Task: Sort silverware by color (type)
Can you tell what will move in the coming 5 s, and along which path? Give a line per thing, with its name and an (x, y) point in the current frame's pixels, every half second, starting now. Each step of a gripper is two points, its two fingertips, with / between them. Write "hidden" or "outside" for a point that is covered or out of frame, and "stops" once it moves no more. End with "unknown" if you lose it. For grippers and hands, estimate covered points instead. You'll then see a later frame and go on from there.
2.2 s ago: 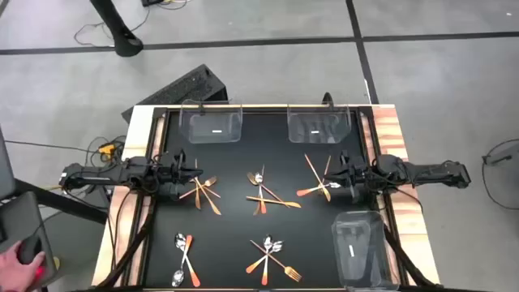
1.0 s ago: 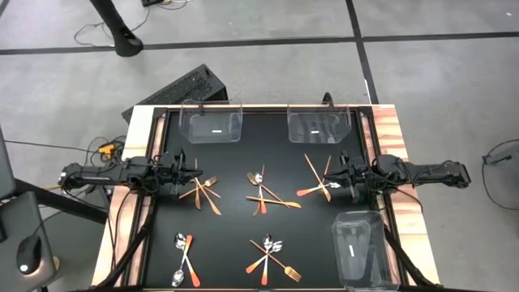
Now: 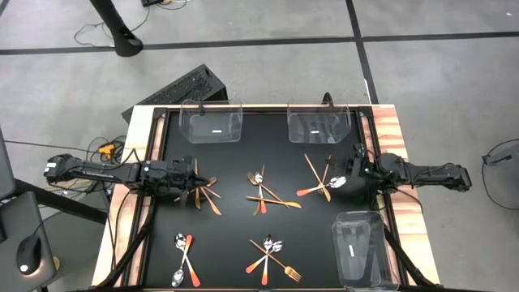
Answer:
silver spoon with red handle: (322, 187) (322, 187) (322, 187) (322, 187) (322, 185) (321, 181) (320, 177) (309, 125) (310, 117) (311, 122) (311, 126)
robot's left gripper: (210, 183)/(210, 183) (210, 174)/(210, 174) (209, 178)/(209, 178) (212, 163)/(212, 167) (214, 161)/(215, 166) (214, 161)/(216, 166) (214, 158)/(215, 163) stops
robot's right gripper: (325, 159)/(325, 159) (321, 155)/(321, 155) (310, 167)/(311, 166) (329, 191)/(330, 185) (327, 187)/(327, 181) (327, 189)/(326, 184) (333, 186)/(333, 186) (308, 126)/(308, 126) (319, 120)/(320, 118) (315, 121)/(321, 116) (300, 150)/(306, 146)

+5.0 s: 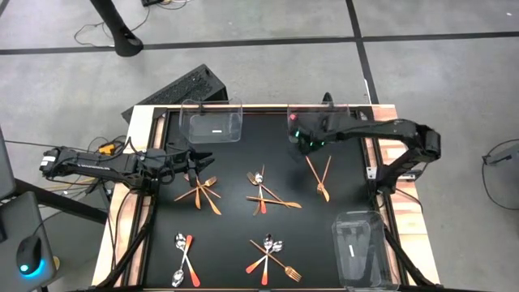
gold fork: (324, 177) (324, 177) (323, 177) (318, 174) (301, 165) (289, 153) hidden hidden (212, 122) stops
gold knife: (318, 178) (318, 178) (318, 178) (316, 179) (301, 179) (290, 176) stops
robot's left gripper: (213, 154)/(214, 159) (212, 155)/(214, 160) (212, 157)/(214, 161) (212, 156)/(214, 161) (212, 156)/(214, 161) (212, 156)/(214, 161) (211, 157)/(213, 161) (209, 159)/(212, 162) (208, 158)/(211, 162) (209, 162)/(212, 166) (211, 170)/(212, 174)
robot's right gripper: (300, 150)/(306, 146) (319, 170)/(327, 168) (323, 178)/(329, 177) (322, 181)/(324, 180) (306, 171)/(307, 171) (279, 156)/(279, 156) (241, 124)/(241, 124) (219, 112)/(220, 111) (222, 117)/(225, 109) (229, 138)/(233, 133) (235, 175)/(237, 169)

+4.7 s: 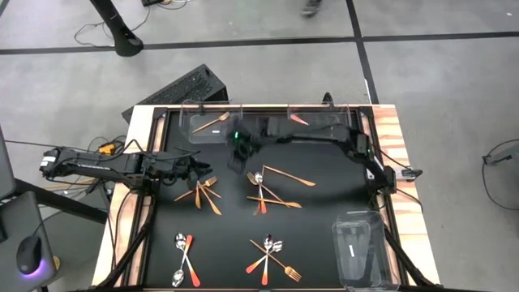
gold knife: (290, 176) (290, 176) (290, 176) (290, 176) (290, 176) (290, 176) (290, 176) (290, 176) (300, 183) (313, 191) (313, 191)
robot's left gripper: (210, 167)/(212, 171) (211, 170)/(213, 174) (211, 169)/(213, 173) (211, 169)/(213, 173) (211, 168)/(213, 172) (211, 167)/(213, 171) (211, 167)/(213, 171) (210, 164)/(212, 168) (211, 159)/(213, 164) (215, 146)/(217, 152) (223, 156)/(225, 161)
robot's right gripper: (230, 161)/(233, 156) (250, 186)/(253, 180) (272, 209)/(275, 203) (268, 207)/(269, 201) (271, 205)/(271, 203) (286, 173)/(288, 170) (279, 177)/(281, 173) (278, 177)/(280, 171) (289, 175)/(290, 175) (299, 167)/(300, 167) (290, 177)/(297, 172)

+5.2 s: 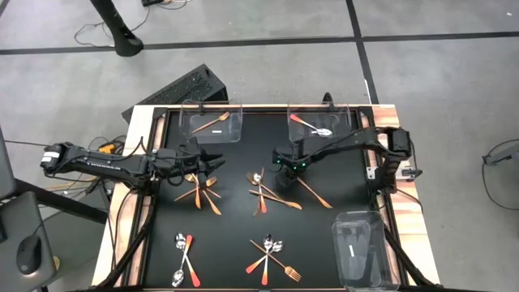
gold knife: (313, 191) (312, 193) (311, 191) (310, 189) (310, 189) (308, 193) (303, 197) stops
robot's right gripper: (290, 178)/(296, 173) (296, 179)/(298, 177) (292, 176)/(292, 176) (295, 177)/(297, 174) (312, 188)/(315, 183) (314, 192)/(317, 187) (303, 197)/(308, 192) (300, 195)/(305, 192) (299, 201)/(305, 199) stops

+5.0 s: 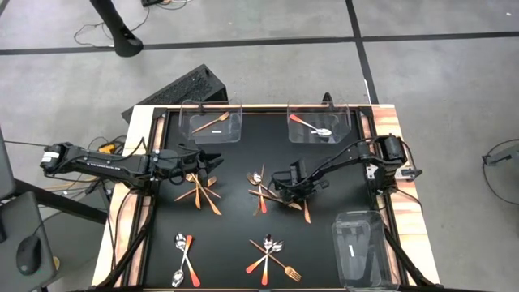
gold knife: (305, 200) (305, 199) (302, 197) (303, 197) (303, 196) (303, 194) (301, 193) (297, 183) (296, 177) (297, 173) (297, 170)
robot's right gripper: (303, 199)/(306, 198) (305, 194)/(306, 194) (310, 185)/(311, 185) (292, 179)/(297, 176) (285, 173)/(291, 170) (290, 171)/(290, 171) (286, 170)/(286, 170) (291, 162)/(291, 162) (306, 163)/(306, 162) (304, 163)/(306, 162) (294, 160)/(300, 156)

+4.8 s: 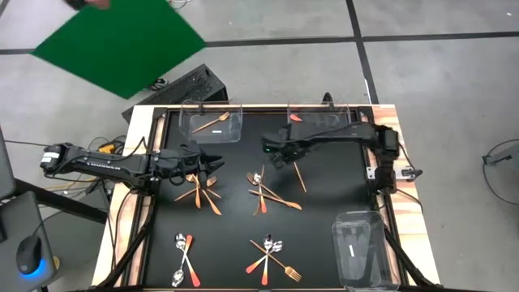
gold knife: (297, 170) (297, 170) (297, 170) (296, 170) (296, 169) (293, 173) (290, 178) stops
green sheet: (121, 44) (186, 36) (253, 23) (308, 10) (337, 3) hidden hidden hidden hidden hidden hidden
robot's right gripper: (293, 157)/(300, 154) (292, 161)/(297, 158) (295, 166)/(301, 162) (291, 167)/(292, 166) (292, 164)/(293, 164) (314, 167)/(314, 167) (285, 167)/(290, 164) (277, 178)/(281, 174) (279, 174)/(283, 171) (292, 173)/(297, 170) (285, 175)/(295, 170)

